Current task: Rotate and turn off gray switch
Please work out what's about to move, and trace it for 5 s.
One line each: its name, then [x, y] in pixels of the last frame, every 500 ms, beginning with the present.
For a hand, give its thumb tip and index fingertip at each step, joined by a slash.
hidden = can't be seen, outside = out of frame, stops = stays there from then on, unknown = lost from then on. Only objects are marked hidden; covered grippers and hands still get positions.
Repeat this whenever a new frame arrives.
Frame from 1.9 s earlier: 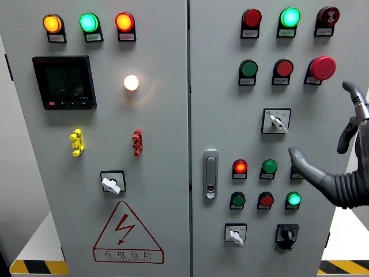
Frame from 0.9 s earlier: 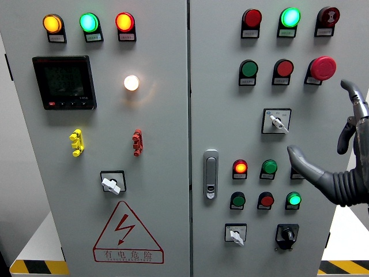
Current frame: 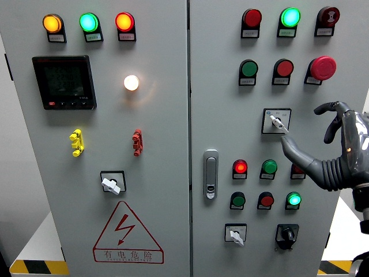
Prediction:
gray robot hand: [284, 138]/[316, 111] [276, 134]/[305, 123] [270, 134]/[298, 124] [264, 135]/[292, 126] [261, 136]/[289, 128] [260, 135]/[287, 127] [260, 133]/[287, 127] [263, 130]/[287, 128] [266, 128]/[288, 129] [270, 124]/[288, 128] [272, 122]/[288, 128]

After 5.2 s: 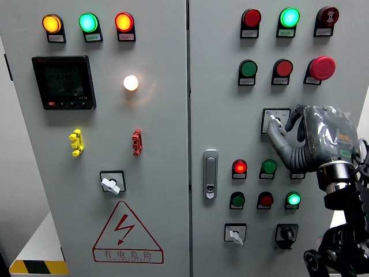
gray robot hand: [272, 122]/[287, 129] [273, 121]/[287, 129] [274, 120]/[287, 131] [274, 119]/[288, 131] [274, 119]/[287, 130] [274, 119]/[286, 129] [275, 119]/[286, 131] [279, 118]/[287, 130] [288, 118]/[291, 125] [303, 124]/[301, 124] [292, 138]/[311, 109]

